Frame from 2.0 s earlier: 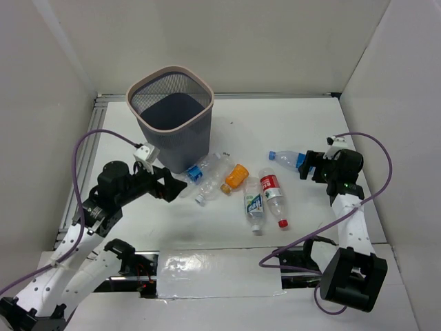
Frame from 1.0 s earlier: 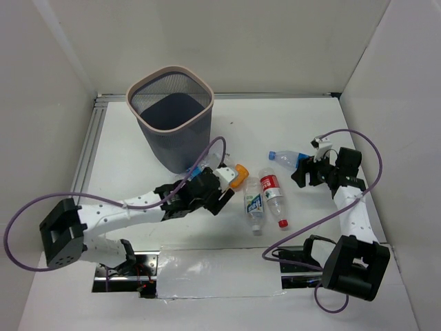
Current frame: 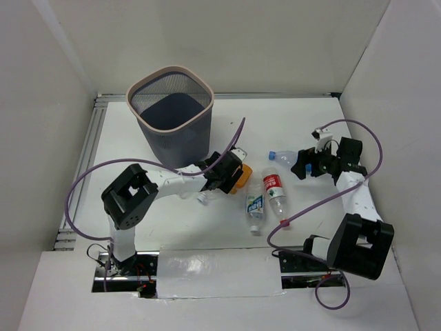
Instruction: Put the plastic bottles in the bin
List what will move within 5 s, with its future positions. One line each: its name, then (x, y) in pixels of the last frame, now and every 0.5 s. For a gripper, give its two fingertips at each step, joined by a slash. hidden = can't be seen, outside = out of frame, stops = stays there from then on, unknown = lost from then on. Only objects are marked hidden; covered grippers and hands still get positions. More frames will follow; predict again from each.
clear unlabelled bottle: (216, 180) (218, 176) (228, 113) (166, 67) hidden hidden hidden hidden hidden hidden hidden
bottle with blue label and white cap: (199, 176) (199, 176) (200, 176) (198, 175) (198, 175) (198, 175) (199, 175) (200, 175) (192, 155) (178, 122) (166, 93)
bottle with blue label and blue cap: (296, 161) (296, 162) (296, 162) (296, 160) (288, 135) (241, 58) (177, 84) (177, 122) hidden hidden hidden
robot's left gripper: (211, 172)/(226, 184) (216, 175)/(225, 182) (228, 91)/(242, 97) (158, 78)/(173, 75) (207, 102)/(231, 115) (194, 170)/(211, 187) (192, 171)/(210, 186) (189, 174)/(204, 187) (207, 178)/(216, 186) (188, 89)/(204, 91) (151, 96)/(177, 92)
robot's right gripper: (292, 168)/(310, 162) (298, 157)/(314, 144) (295, 166)/(306, 149) (296, 168)/(301, 158) (292, 146)/(295, 141) (229, 59)/(232, 52) (167, 93)/(173, 77) (244, 77)/(258, 67) (276, 147)/(283, 137) (273, 181)/(286, 171) (269, 188)/(285, 181)

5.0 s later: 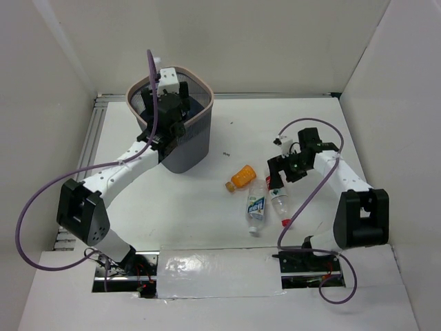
bottle with blue label and white cap: (165, 91) (169, 119) (169, 124) (169, 124) (171, 123) (169, 122) (169, 122) hidden (169, 122) stops
bottle with red label and red cap: (278, 195) (281, 193) (276, 119) (210, 56) (162, 124) (176, 135) (176, 135) hidden hidden (176, 135) (176, 135)
bottle with green, blue and white label: (256, 207) (256, 207) (256, 207) (256, 207) (256, 207) (255, 202) (248, 178) (193, 77) (176, 113) (169, 128) (169, 128)
small orange bottle: (241, 178) (241, 178) (241, 178) (241, 178) (241, 178) (241, 178) (241, 178) (241, 178) (241, 178) (240, 180) (236, 141)
robot's left gripper: (152, 96)/(177, 92) (204, 118)/(229, 129) (226, 190)/(244, 204) (234, 206)/(251, 221) (241, 200)/(259, 214) (255, 200)/(270, 210) (254, 165)/(268, 175) (181, 76)/(200, 75) (160, 80)/(188, 81) (180, 176)/(200, 184) (182, 193)/(202, 199)
robot's right gripper: (270, 188)/(286, 180) (269, 190)/(284, 186) (270, 119)/(279, 114) (186, 50)/(192, 38) (187, 64)/(202, 49) (286, 119)/(300, 117) (302, 137)/(313, 136) (271, 149)/(281, 138) (251, 173)/(249, 150) (246, 189)/(236, 171) (239, 150)/(236, 135)

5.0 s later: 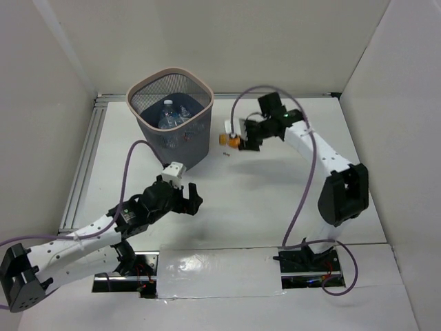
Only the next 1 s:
small orange bottle: (236, 141) (176, 86) hidden
robot's left gripper: (182, 193)/(202, 199) (192, 199)/(212, 207) (196, 197)/(216, 205)
robot's right gripper: (239, 149)/(236, 134) (174, 100)/(176, 79) (188, 95)/(202, 74)

